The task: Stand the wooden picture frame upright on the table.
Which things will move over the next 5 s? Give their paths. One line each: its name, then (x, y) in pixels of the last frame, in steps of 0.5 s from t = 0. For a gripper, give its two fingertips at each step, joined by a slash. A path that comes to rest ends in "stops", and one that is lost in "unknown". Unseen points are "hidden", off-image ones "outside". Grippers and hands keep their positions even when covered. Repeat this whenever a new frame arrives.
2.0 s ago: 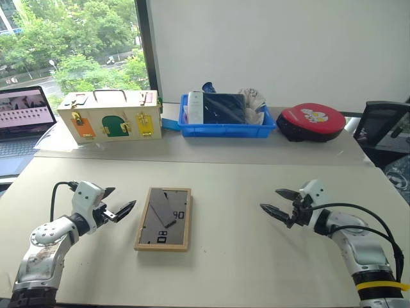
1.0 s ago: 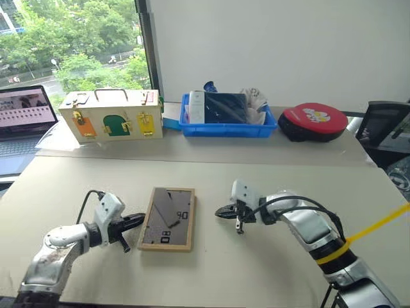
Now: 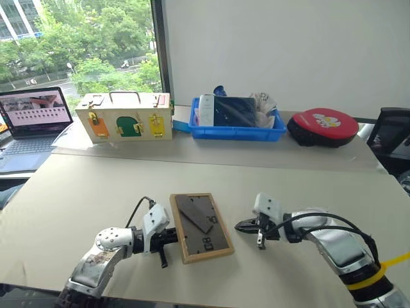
wooden picture frame: (201, 227) (199, 225) (195, 223) (199, 222) (204, 221) (205, 221) (205, 221) (206, 220) (207, 218) (209, 216) (214, 216)
left gripper: (186, 231)/(187, 234) (172, 225)/(173, 227) (152, 220)/(152, 221) (158, 222)/(159, 223) (165, 223)/(166, 224) (151, 215)/(152, 215) (171, 217)/(174, 217) (187, 219)/(189, 218) (196, 223)/(199, 221) (205, 227)/(208, 224) (207, 229)/(210, 227)
right gripper: (235, 226)/(234, 228) (237, 226)/(237, 228) (235, 226)/(234, 228) (232, 225)/(231, 227) (231, 226)/(230, 227) (244, 213)/(243, 214) (245, 211)/(243, 213) (242, 215)/(241, 217) (237, 218)/(237, 220) (233, 221)/(232, 223) (240, 211)/(239, 213)

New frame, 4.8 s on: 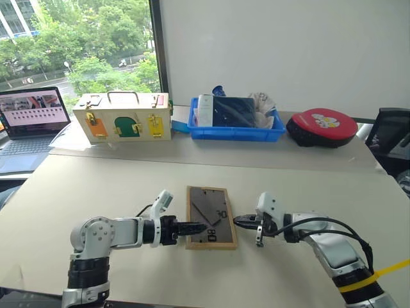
wooden picture frame: (209, 217) (222, 216) (220, 204) (217, 196) (215, 189) (208, 175) (219, 175) (222, 177) (222, 177) (223, 174) (223, 163)
left gripper: (204, 229)/(207, 227) (211, 228)/(214, 227) (208, 217)/(211, 215) (204, 207)/(208, 205) (202, 200)/(205, 198) (195, 186)/(199, 184) (204, 184)/(208, 182) (208, 187)/(211, 185) (208, 187)/(211, 185) (198, 188)/(203, 182) (177, 184)/(185, 183)
right gripper: (234, 219)/(233, 221) (249, 200)/(247, 201) (234, 188)/(227, 201) (219, 183)/(209, 205) (226, 175)/(217, 199) (266, 133)/(258, 162) (243, 166)/(245, 155) (241, 162)/(242, 151) (237, 160)/(236, 154) (234, 159)/(232, 157) (230, 170)/(229, 171)

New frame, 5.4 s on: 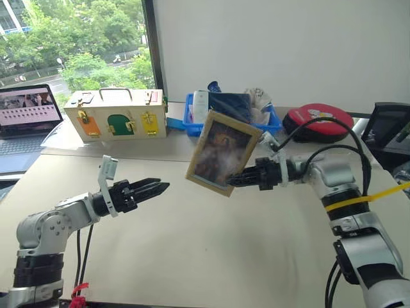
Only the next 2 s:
wooden picture frame: (224, 153) (221, 176) (219, 179) (218, 183) (220, 183)
left gripper: (161, 180)/(170, 184) (160, 180)/(169, 181) (160, 181)/(169, 180) (160, 183)/(171, 184) (149, 182)/(165, 190)
right gripper: (227, 178)/(225, 182) (229, 196)/(228, 200) (229, 201)/(227, 204) (234, 200)/(233, 209) (269, 190)/(261, 205)

